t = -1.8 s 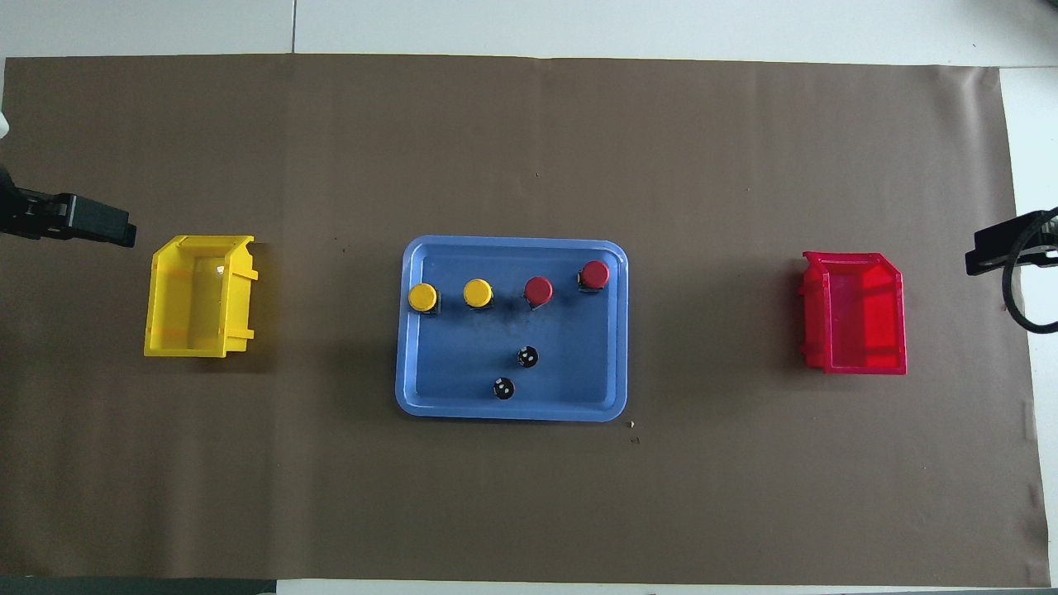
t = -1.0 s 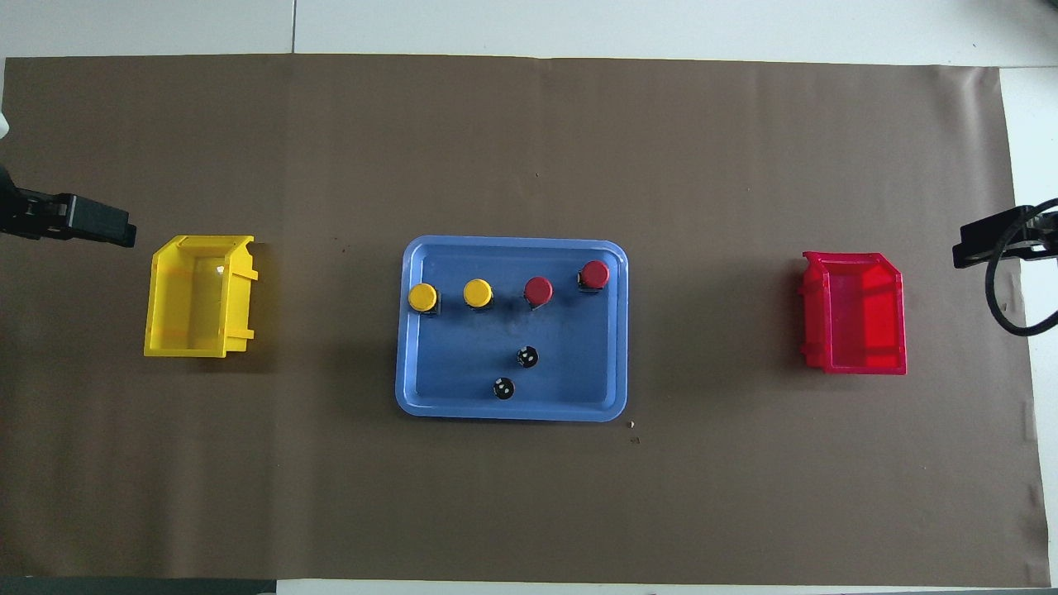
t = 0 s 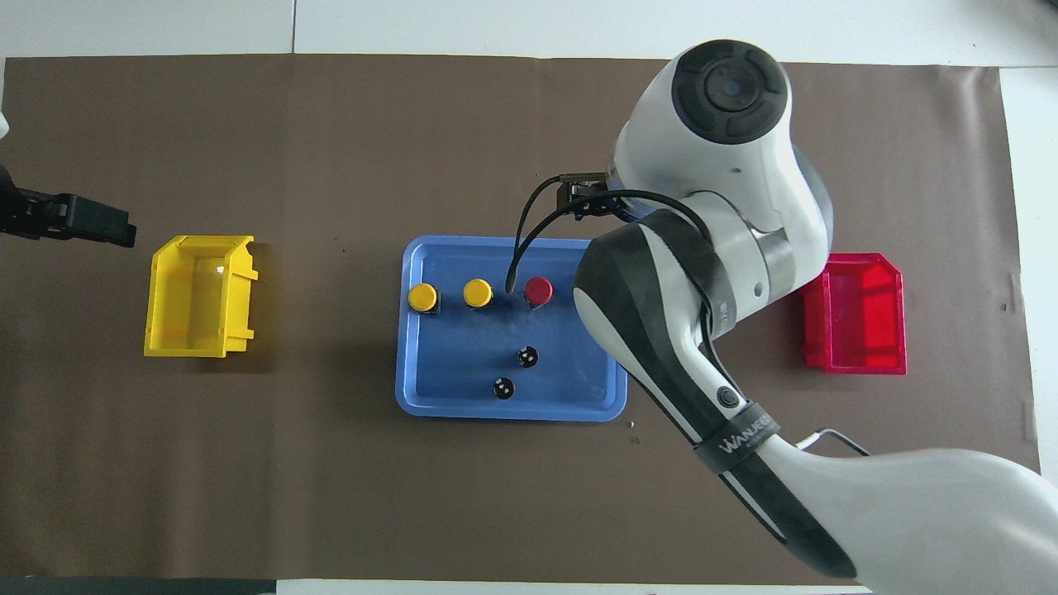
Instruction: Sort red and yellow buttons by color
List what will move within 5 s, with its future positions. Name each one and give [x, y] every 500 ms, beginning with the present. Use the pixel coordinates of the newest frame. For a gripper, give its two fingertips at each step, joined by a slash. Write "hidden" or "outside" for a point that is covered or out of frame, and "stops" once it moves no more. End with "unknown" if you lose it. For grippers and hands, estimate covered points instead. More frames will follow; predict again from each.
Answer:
red button: hidden hidden hidden [593, 274] [604, 275] [787, 286] [876, 306] [853, 326] hidden hidden [861, 327]
yellow button: [423, 297] [423, 297] [423, 297] [423, 297] [423, 297] [423, 297] [423, 297] [423, 297] [385, 286] [275, 269] [194, 283]
robot's left gripper: [123, 235]/[34, 228] [127, 234]/[39, 227] [111, 234]/[22, 231] [115, 235]/[26, 232] [174, 218]/[90, 221] [373, 251]/[315, 258] [440, 284]/[389, 291] [435, 291]/[403, 296] [423, 281]/[395, 286] [249, 249]/[215, 250] [155, 272]/[123, 273]
robot's right gripper: [649, 213]/[579, 213] [623, 243]/[572, 244] [622, 261]/[578, 263] [619, 269]/[582, 271] [616, 267]/[590, 269] [915, 248]/[884, 258] [901, 286]/[874, 295] [880, 314]/[854, 323] [881, 315]/[846, 327] [906, 241]/[833, 261] [607, 253]/[537, 256]

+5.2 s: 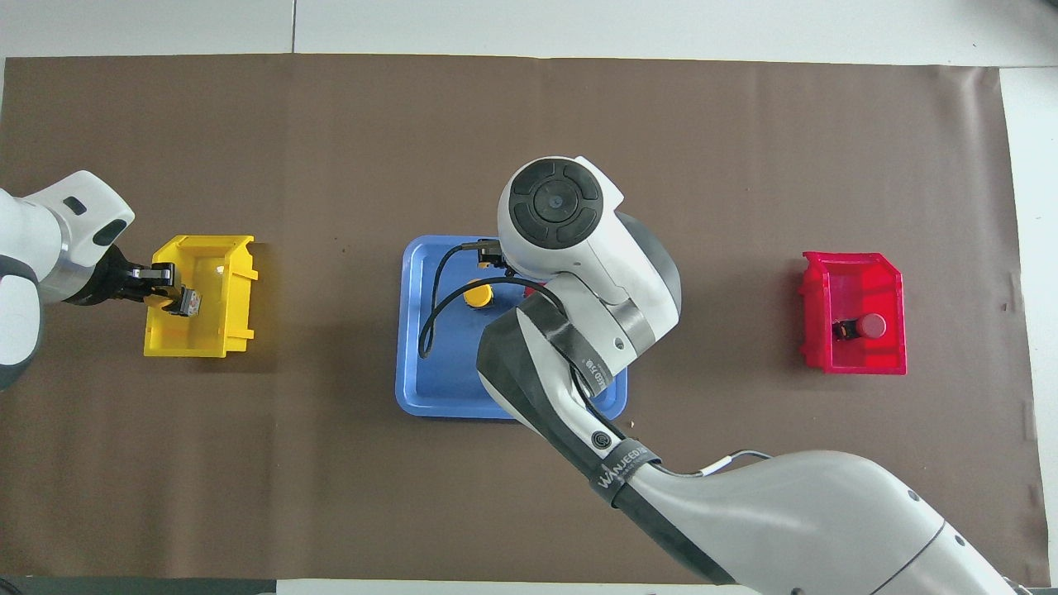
red button: [537, 291] hidden hidden hidden hidden [868, 277] [854, 285] [852, 293] stops
yellow button: [174, 301] [192, 322] [193, 324] hidden hidden hidden hidden [193, 324] stops
robot's left gripper: [169, 288]/[138, 290] [197, 314]/[168, 315] [199, 308]/[159, 310] [118, 260]/[32, 254] [149, 237]/[55, 229] [436, 273]/[368, 278] [487, 278]/[424, 285] [492, 277]/[438, 285] [491, 285]/[455, 290] [483, 287]/[456, 290] [335, 229]/[301, 232]
robot's right gripper: [570, 257]/[507, 259] [566, 276]/[519, 277] [563, 286]/[522, 288] [557, 287]/[530, 288] [805, 236]/[774, 243] [891, 271]/[865, 278] [878, 277]/[854, 285] [866, 291]/[842, 299] [883, 286]/[837, 301] [1011, 244]/[936, 265] outside/[1008, 260]

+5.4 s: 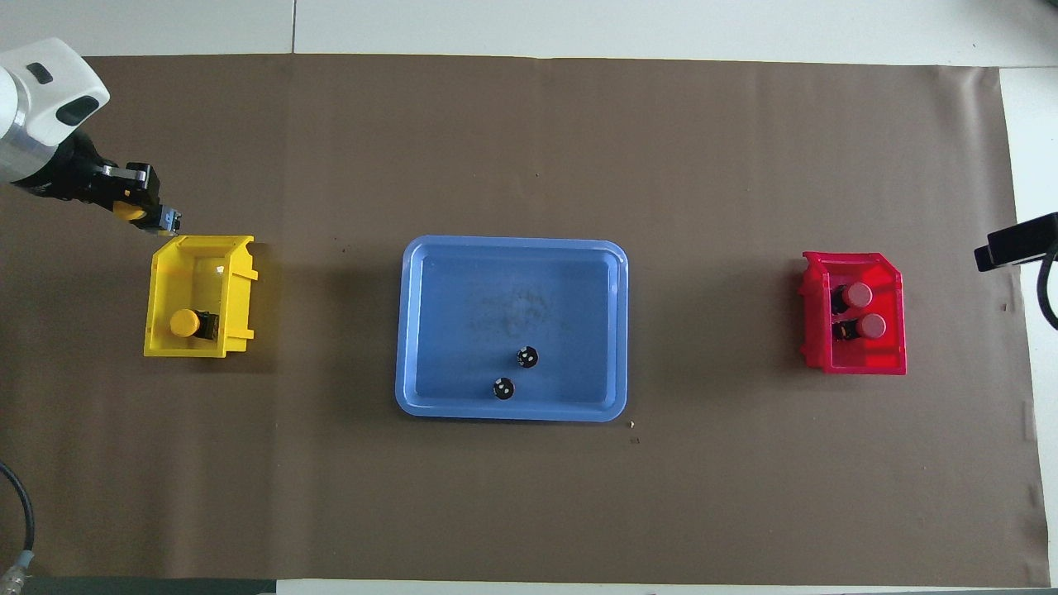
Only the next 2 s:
yellow button: [145, 215] [169, 241] [193, 267] stops
robot's left gripper: [148, 204]/[114, 202] [164, 244]/[134, 242] [192, 262]/[164, 259] [200, 262]/[167, 259] [158, 226]/[83, 218]
robot's right gripper: outside/[988, 258] outside/[988, 266] outside/[997, 271] outside/[1020, 275] outside/[1023, 275]

